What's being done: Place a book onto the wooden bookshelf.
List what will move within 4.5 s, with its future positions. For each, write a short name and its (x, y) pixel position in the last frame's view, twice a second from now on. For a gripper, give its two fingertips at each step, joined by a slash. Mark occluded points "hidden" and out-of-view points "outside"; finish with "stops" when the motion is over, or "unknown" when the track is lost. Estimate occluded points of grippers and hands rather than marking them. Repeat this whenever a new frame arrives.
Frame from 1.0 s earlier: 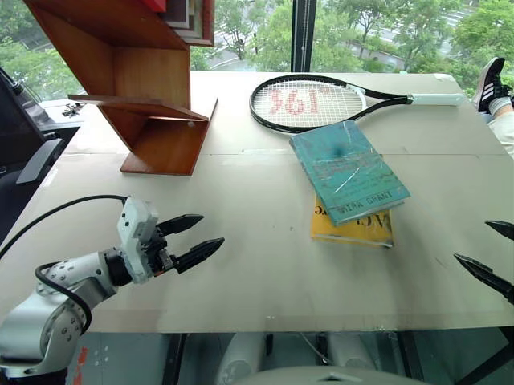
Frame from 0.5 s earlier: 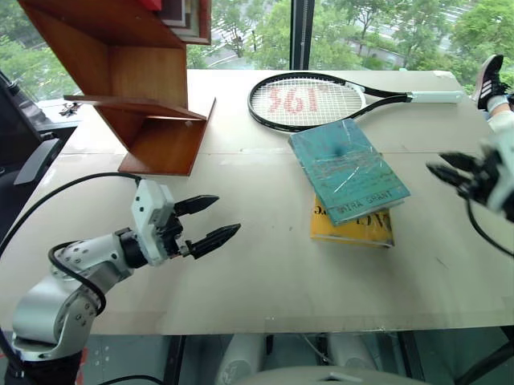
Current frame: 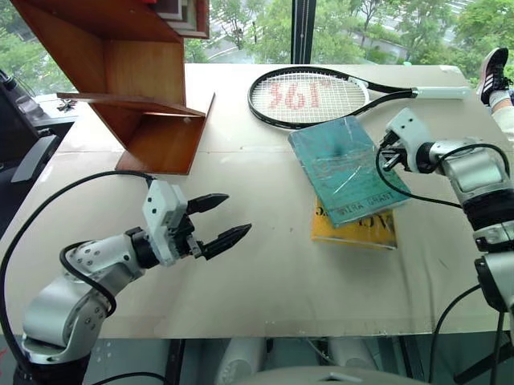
teal book: (347, 169) (331, 171) (331, 171) (331, 171) (316, 161) (305, 42) (232, 59) (158, 76) (131, 86) (135, 88)
left gripper: (229, 196)/(251, 225) (220, 199)/(245, 226) (260, 185)/(255, 193) (304, 170)/(304, 187) (293, 172)/(292, 178) (235, 75)/(230, 71) (171, 72)/(167, 75) (107, 69)/(103, 79) (124, 94)/(137, 110) (239, 184)/(262, 213)
right gripper: (373, 152)/(371, 159) (385, 161)/(379, 168) (441, 201)/(414, 241) (454, 217)/(414, 257) (449, 207)/(406, 247) (435, 146)/(399, 188) (422, 141)/(389, 185) (409, 136)/(380, 182) (406, 142)/(380, 187) (411, 164)/(385, 204)

